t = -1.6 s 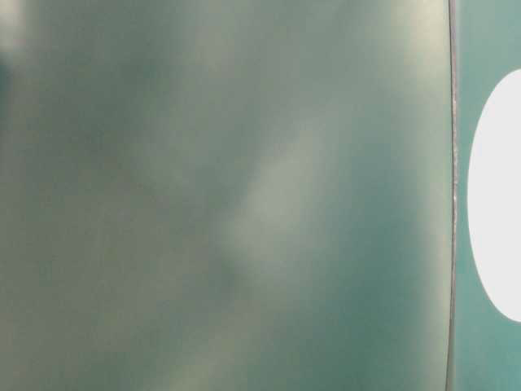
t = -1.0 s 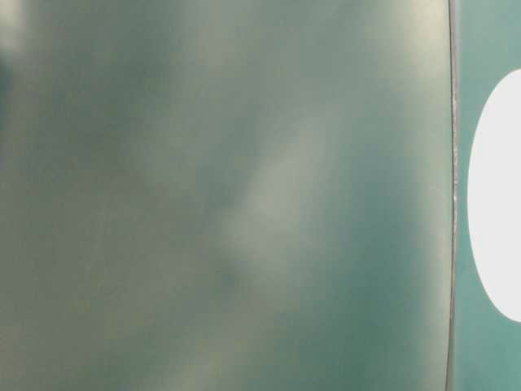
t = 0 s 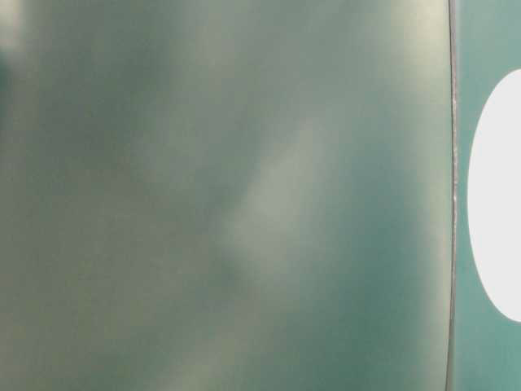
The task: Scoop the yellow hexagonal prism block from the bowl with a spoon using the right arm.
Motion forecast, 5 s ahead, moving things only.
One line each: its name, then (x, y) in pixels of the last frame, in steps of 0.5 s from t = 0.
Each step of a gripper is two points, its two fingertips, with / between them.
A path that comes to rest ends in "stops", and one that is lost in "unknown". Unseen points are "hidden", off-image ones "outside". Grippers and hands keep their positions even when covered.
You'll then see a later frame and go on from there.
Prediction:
red plastic spoon: hidden hidden hidden hidden (504, 15) (472, 32) (436, 58) (396, 92) (408, 119) (400, 104) (391, 89)
black robot gripper: outside outside outside outside outside outside outside (373, 16)/(384, 13) (378, 51)/(387, 45) (368, 36)/(377, 30) (358, 20)/(366, 14)

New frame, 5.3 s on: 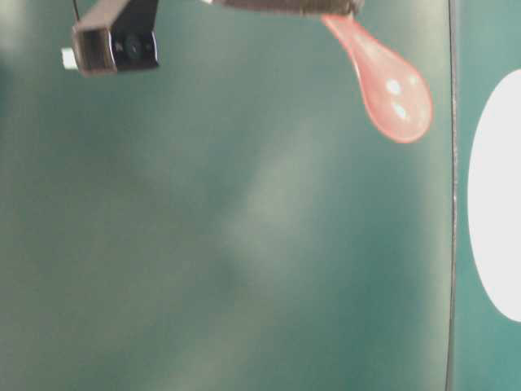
red plastic spoon: (386, 79) (456, 22) (510, 10) hidden hidden hidden hidden hidden hidden hidden hidden

